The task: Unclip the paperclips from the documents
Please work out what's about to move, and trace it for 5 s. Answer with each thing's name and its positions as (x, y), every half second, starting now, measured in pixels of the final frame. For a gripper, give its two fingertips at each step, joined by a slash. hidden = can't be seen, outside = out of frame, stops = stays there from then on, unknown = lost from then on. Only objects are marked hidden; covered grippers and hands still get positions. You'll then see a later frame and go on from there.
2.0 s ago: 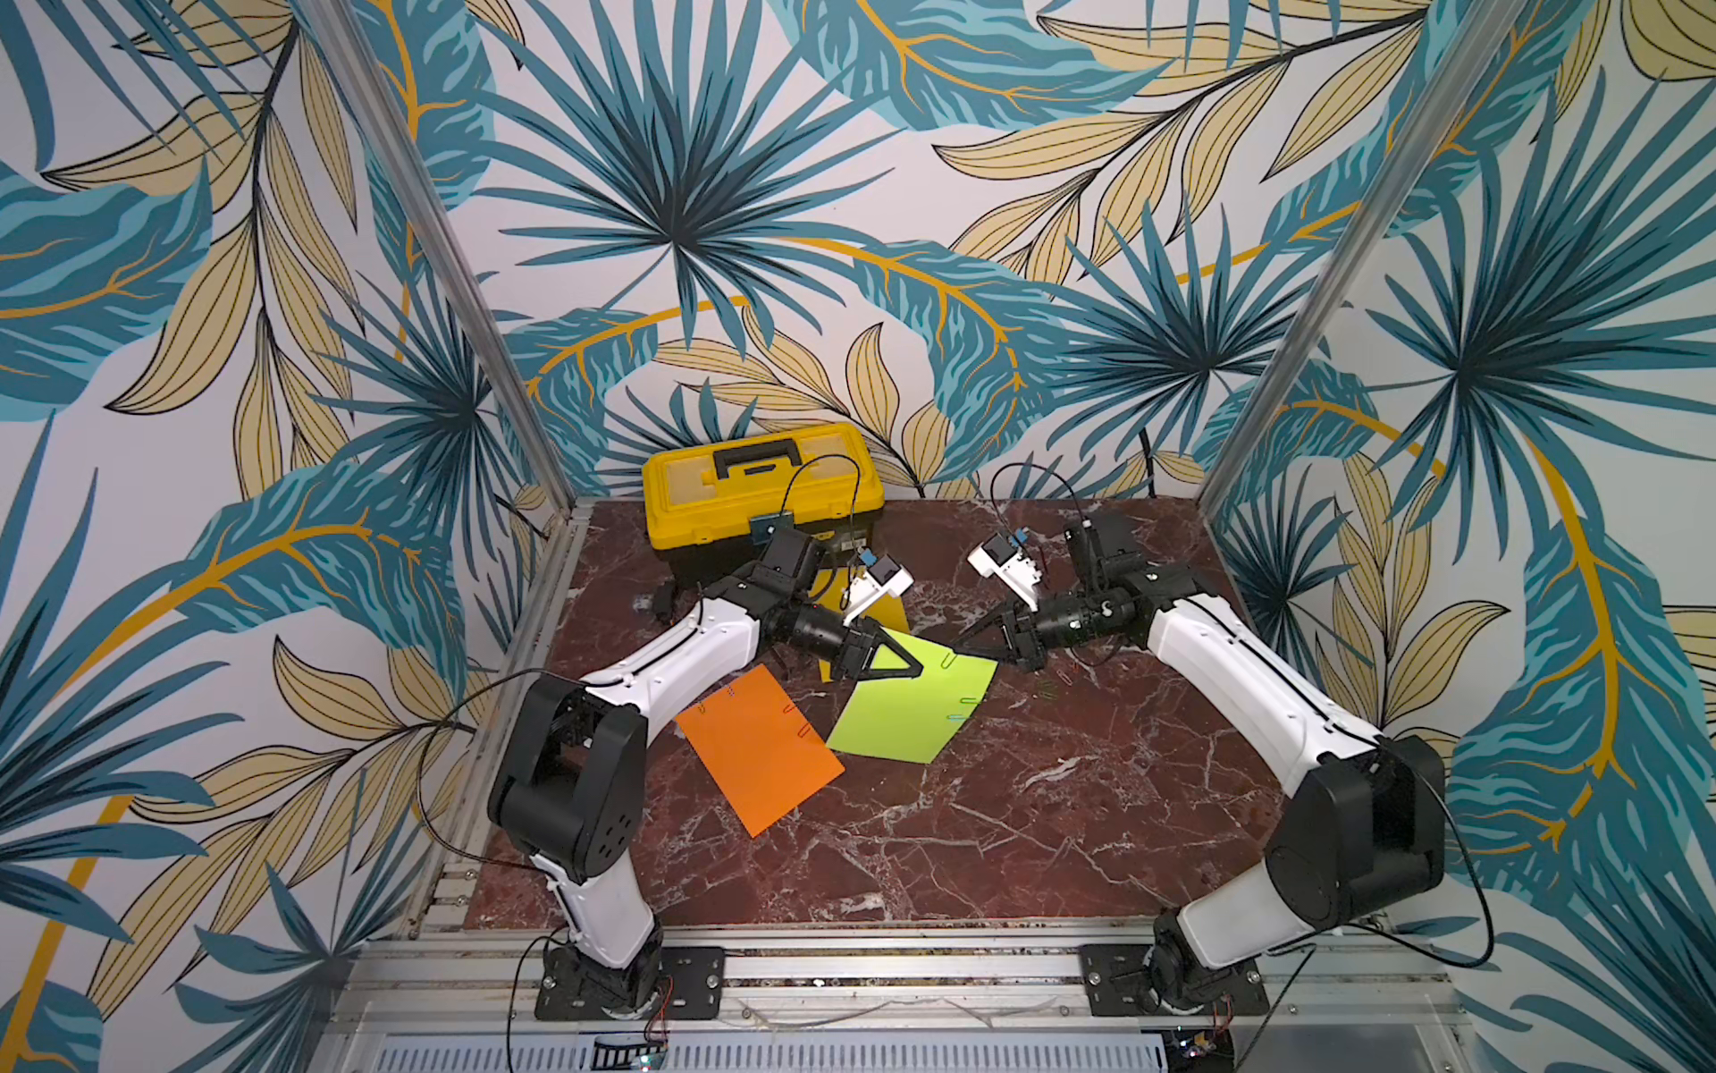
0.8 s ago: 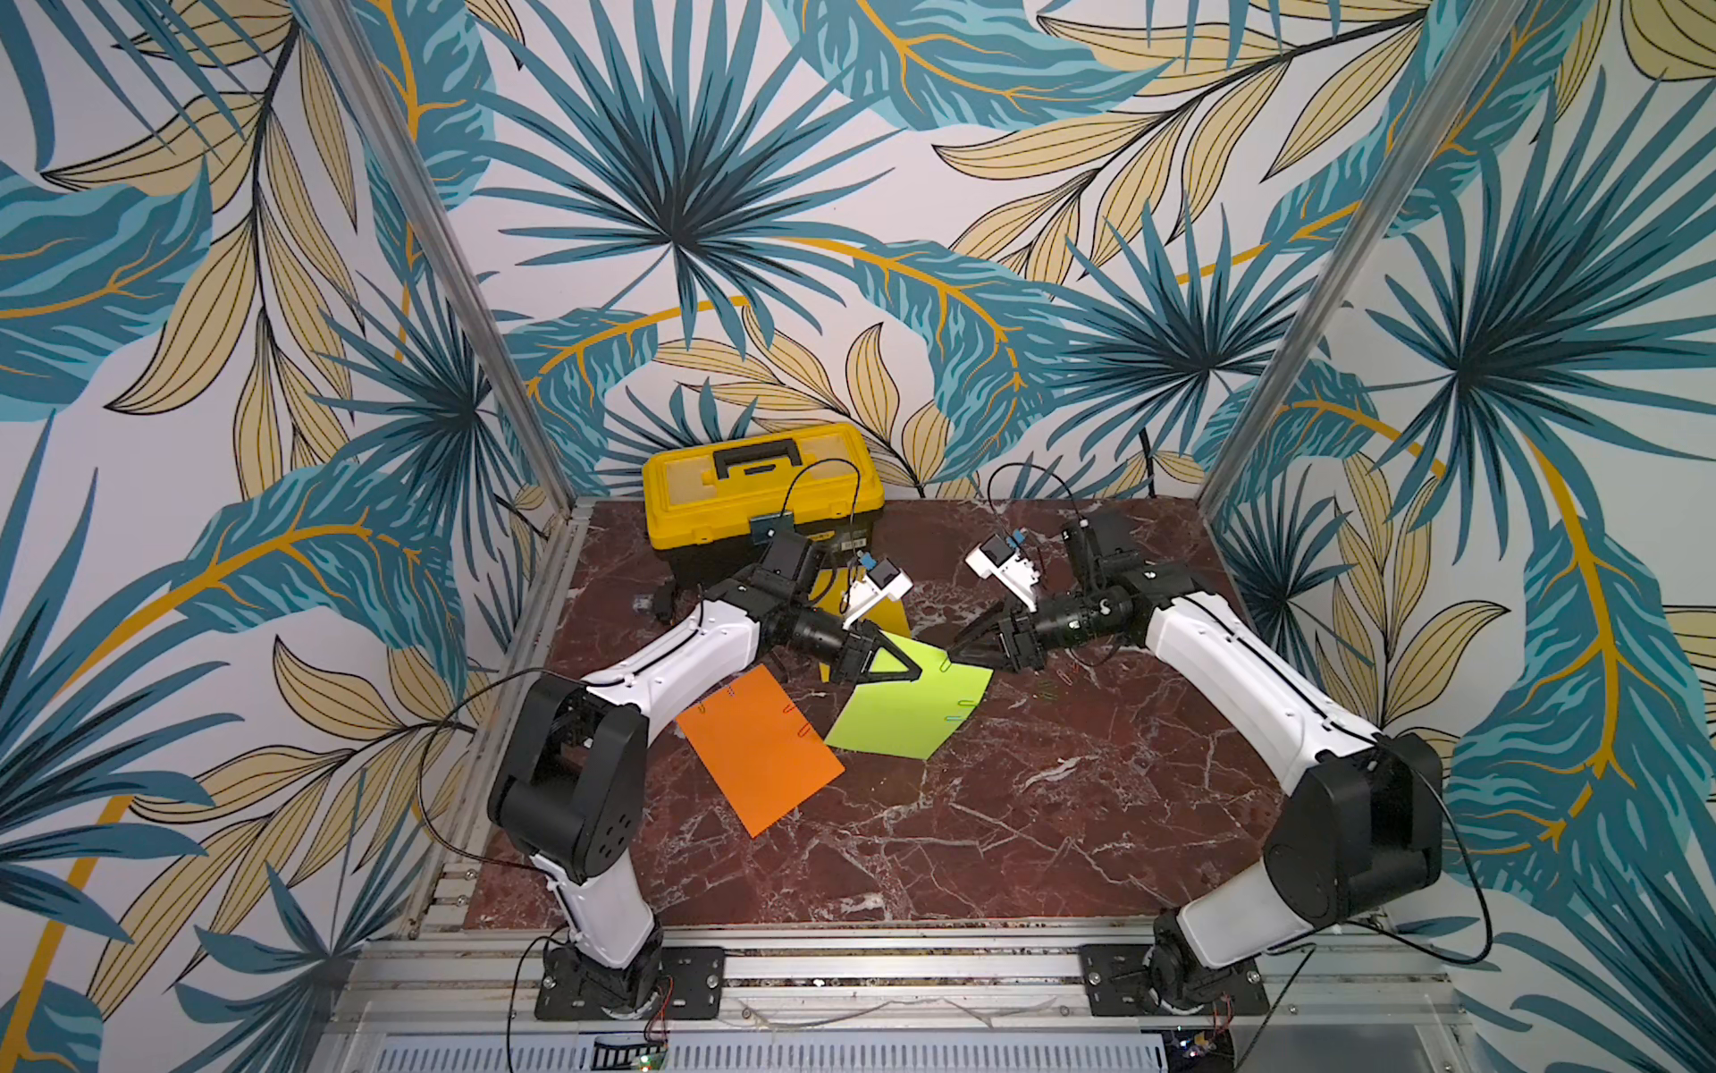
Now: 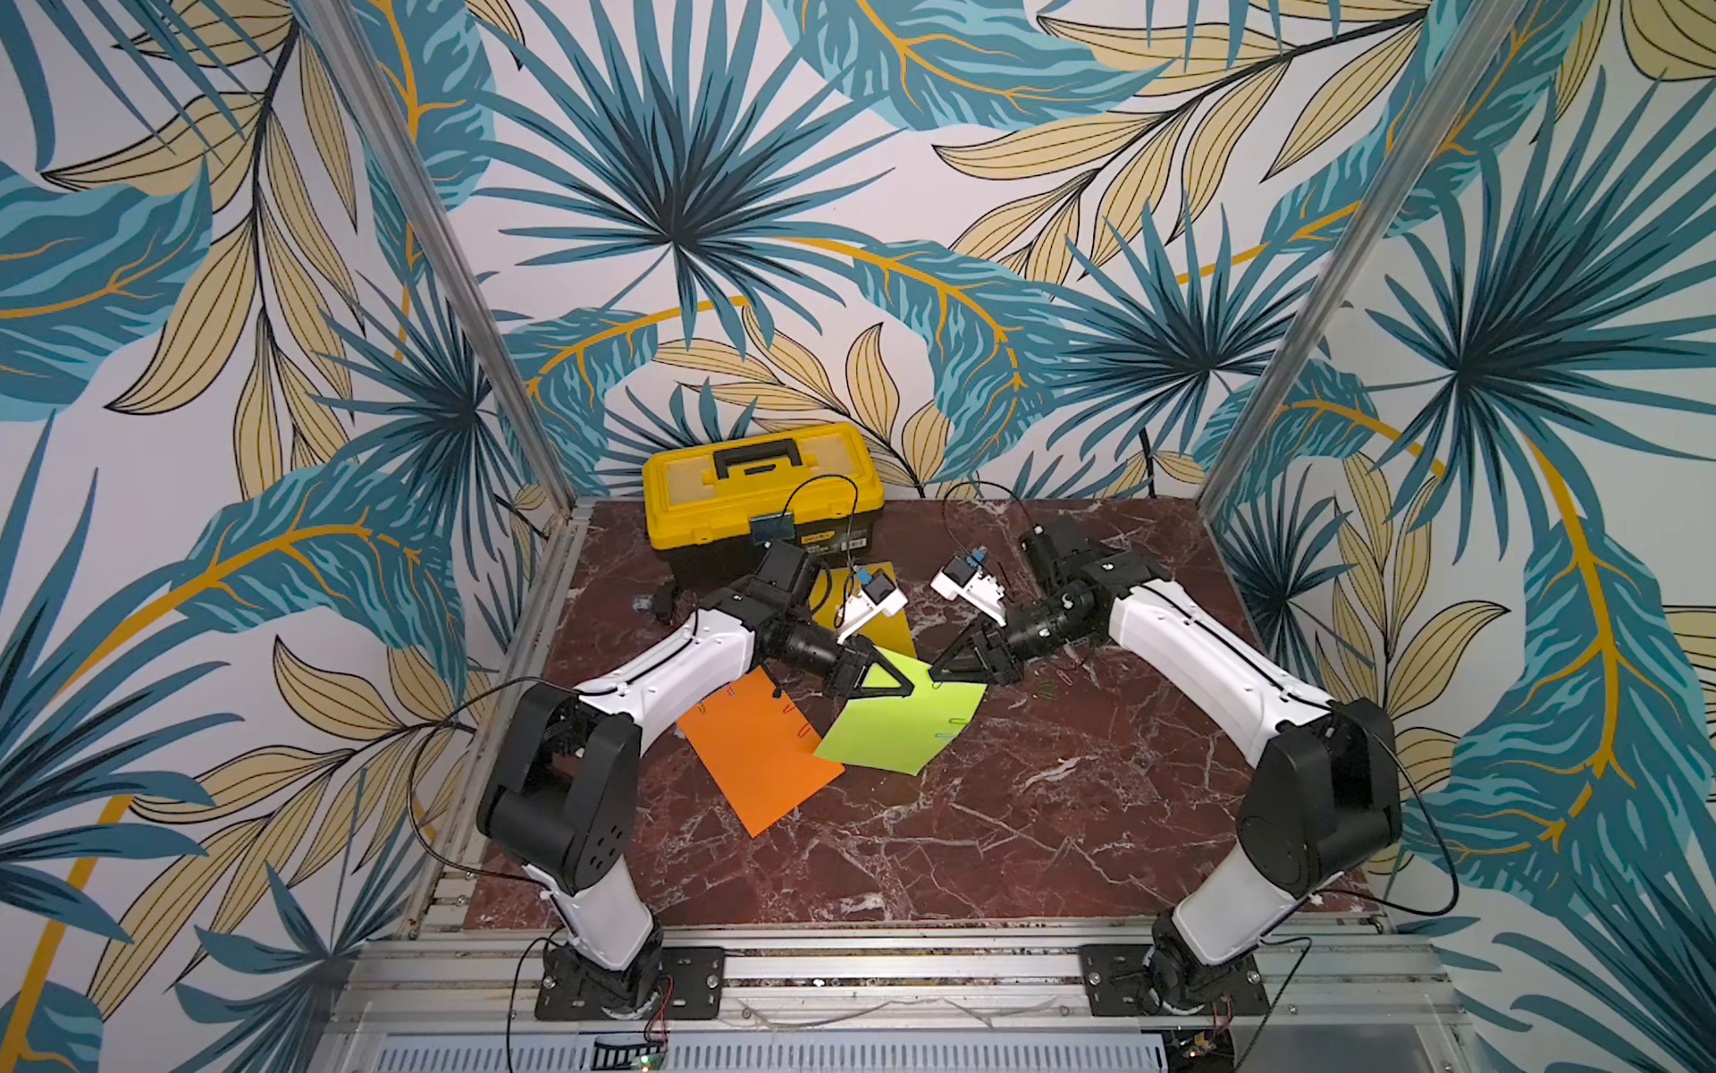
paperclip: (968, 695) (965, 695) (968, 692) (968, 692) (968, 692) (968, 689) (968, 689) (968, 687) (955, 655) (997, 681) (1029, 703)
robot's right gripper: (932, 674)/(934, 670) (933, 675)/(934, 671) (934, 672)/(934, 672) (935, 671)/(935, 671) (935, 671)/(935, 671) (937, 669)/(937, 669) (937, 668)/(937, 668) (939, 666)/(939, 665) (946, 656)/(946, 656) (991, 671)/(992, 671) (1029, 707)/(1030, 707)

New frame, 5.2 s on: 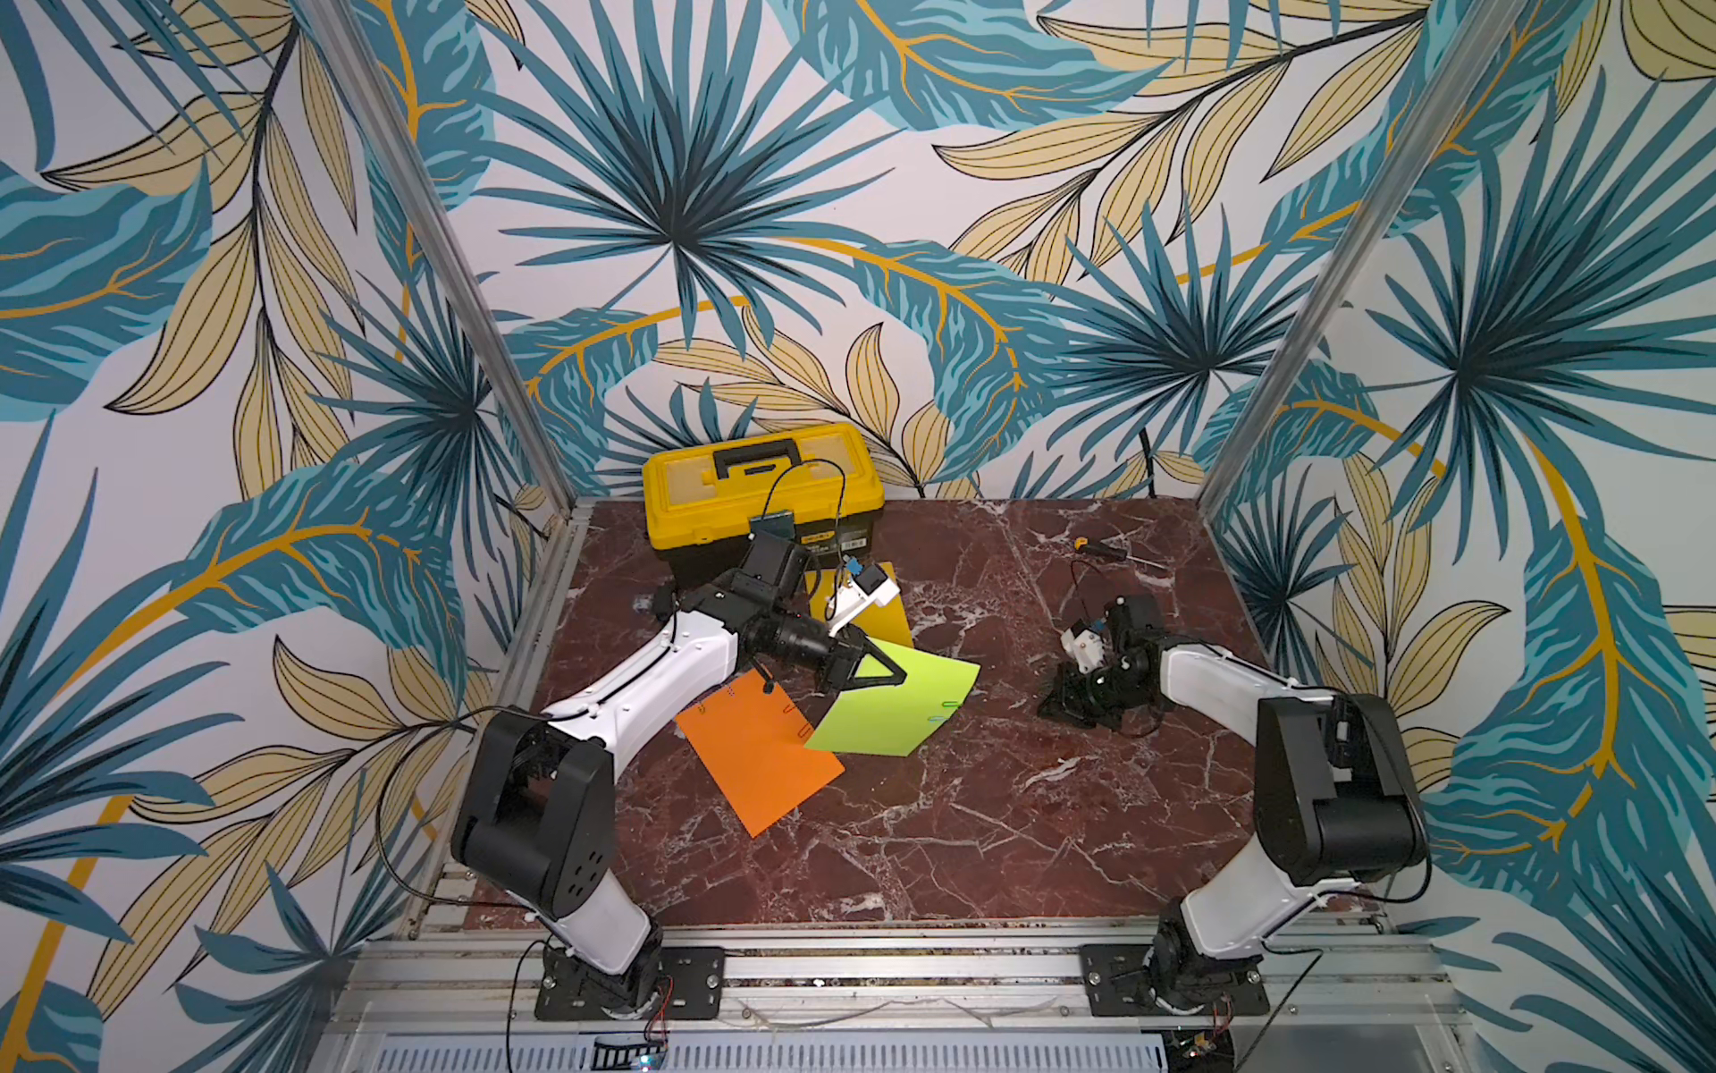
lime green paper sheet: (890, 700) (881, 693) (876, 684) (871, 675) (872, 664) (876, 661) stops
paperclip: (947, 705) (935, 690) (930, 676) (927, 663) (925, 649) (927, 648) (931, 651) (936, 636) stops
paperclip: (933, 719) (926, 705) (921, 694) (916, 683) (916, 672) (922, 671) (928, 674) (930, 664) stops
robot's left gripper: (902, 676)/(902, 676) (885, 671)/(885, 671) (867, 646)/(867, 646) stops
robot's right gripper: (1039, 711)/(1039, 712) (1038, 711)/(1053, 717) (995, 681)/(1015, 681) (953, 646)/(965, 632) (923, 636)/(929, 622) (919, 625)/(919, 625) (920, 620)/(920, 620) (928, 603)/(928, 603) (925, 607)/(931, 602) (929, 622)/(932, 616) (931, 631)/(933, 628)

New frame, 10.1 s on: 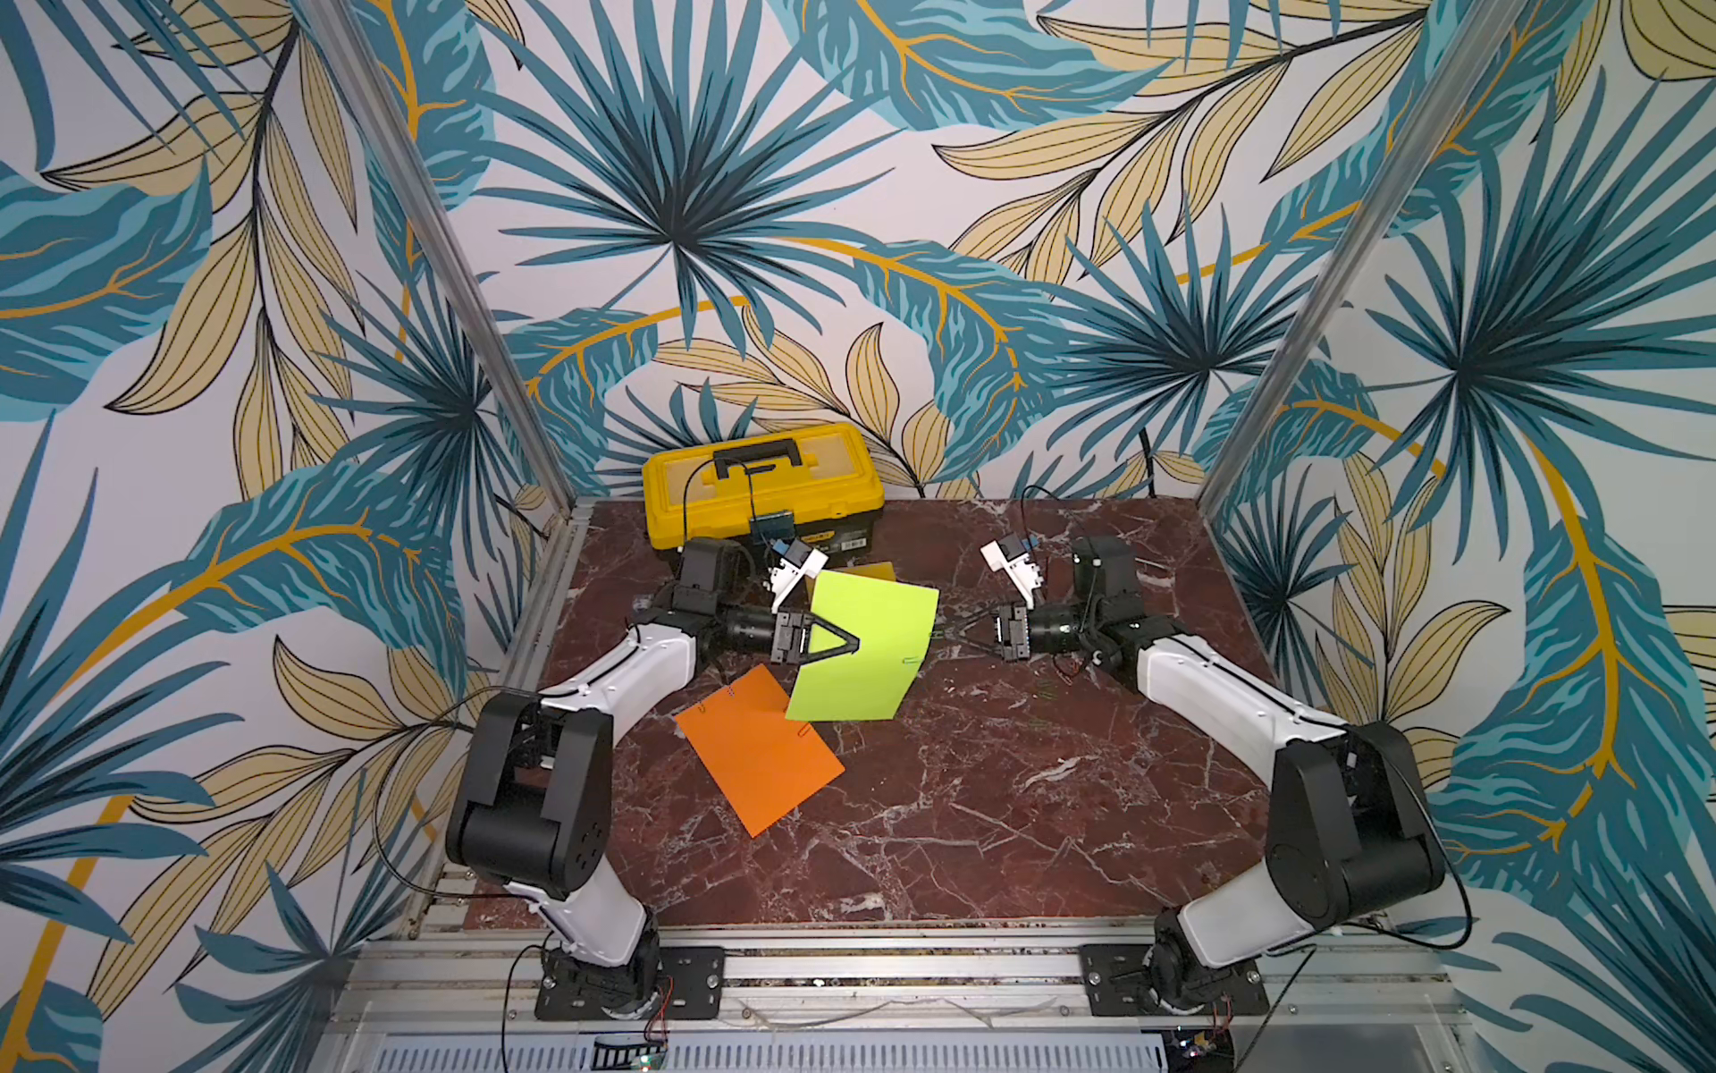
paperclip: (952, 633) (977, 645) (1001, 672) (1019, 709) (1022, 732) stops
robot's right gripper: (946, 633)/(946, 633) (967, 638)/(967, 638) (1012, 680)/(1012, 680) (1020, 703)/(1020, 703) (1019, 704)/(1028, 708) (996, 665)/(1008, 667) (945, 635)/(954, 629) (910, 644)/(916, 637) (905, 625)/(905, 625) (903, 618)/(903, 618) (904, 639)/(906, 637)

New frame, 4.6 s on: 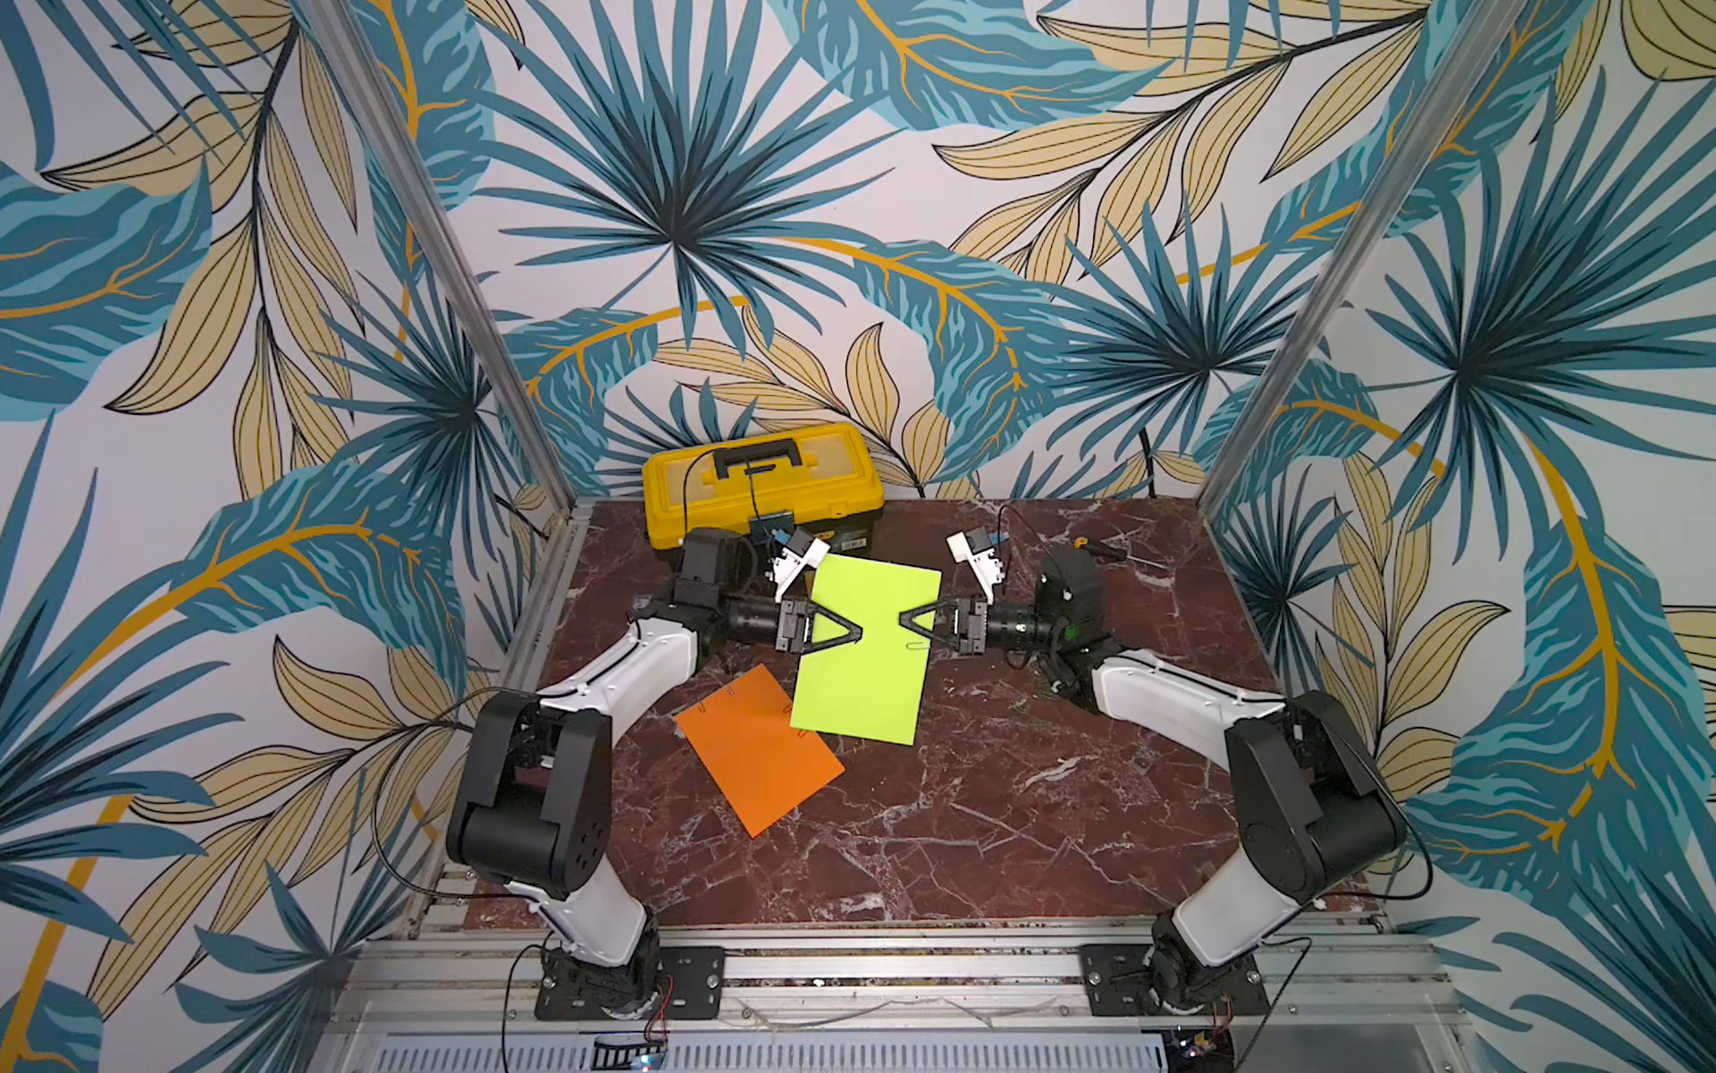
paperclip: (917, 646) (917, 645) (917, 644) (918, 644) (920, 644) (922, 644) (924, 644) (929, 644) (938, 645) (948, 646) (974, 664)
robot's right gripper: (902, 619)/(903, 619) (905, 643)/(907, 641) (918, 638)/(918, 637) (918, 641)/(918, 641) (919, 642)/(919, 642) (922, 643)/(922, 643) (924, 642)/(924, 642) (927, 643)/(927, 643) (929, 643)/(929, 643) (943, 641)/(943, 641) (968, 652)/(968, 652)

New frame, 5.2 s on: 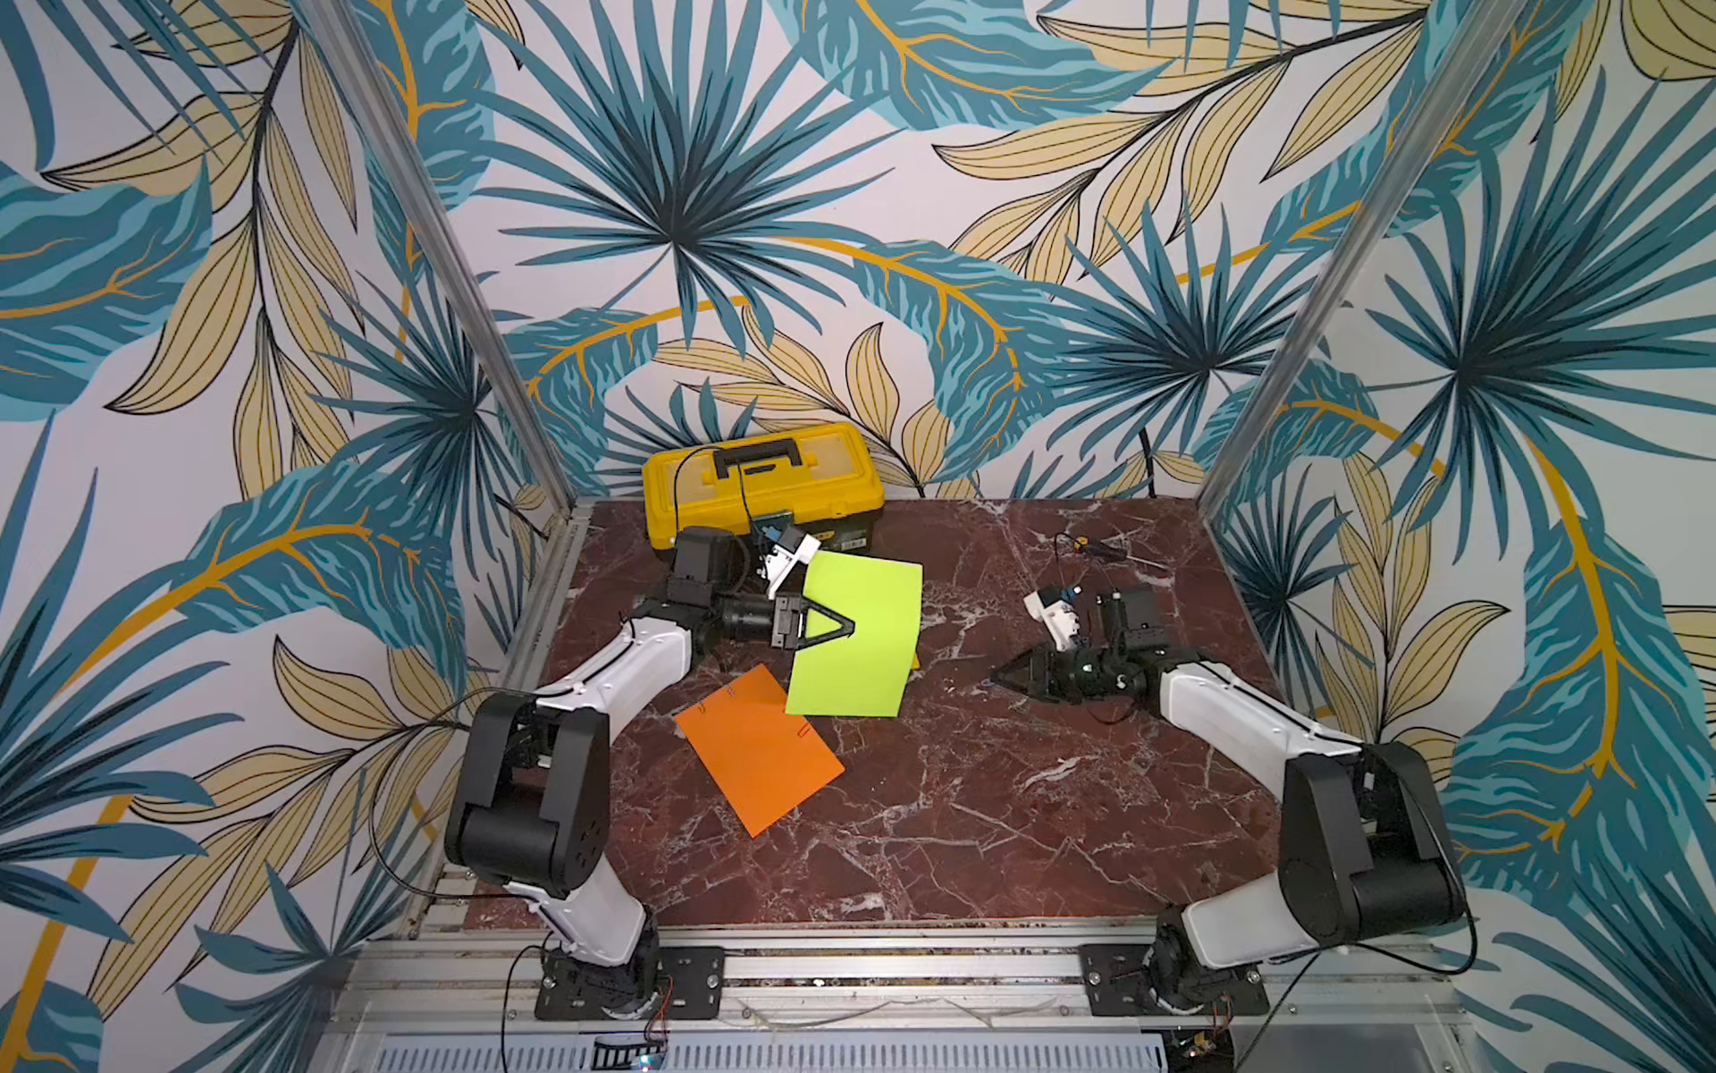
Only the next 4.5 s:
paperclip: (989, 676) (1022, 708) (1030, 724) stops
robot's left gripper: (851, 626)/(851, 626) (852, 625)/(852, 625) (860, 610)/(860, 610) (866, 596)/(866, 596) (868, 596)/(868, 596) (843, 610)/(859, 604) (799, 604)/(835, 597) (770, 645)/(813, 639) (758, 706)/(800, 697) (770, 738)/(809, 730)
robot's right gripper: (992, 675)/(992, 675) (1022, 711)/(1022, 711) (1028, 722)/(1033, 724) (1025, 709)/(1040, 714) (1022, 679)/(1040, 685) (1020, 677)/(1039, 683) (1015, 675)/(1036, 683) (1010, 674)/(1034, 684) stops

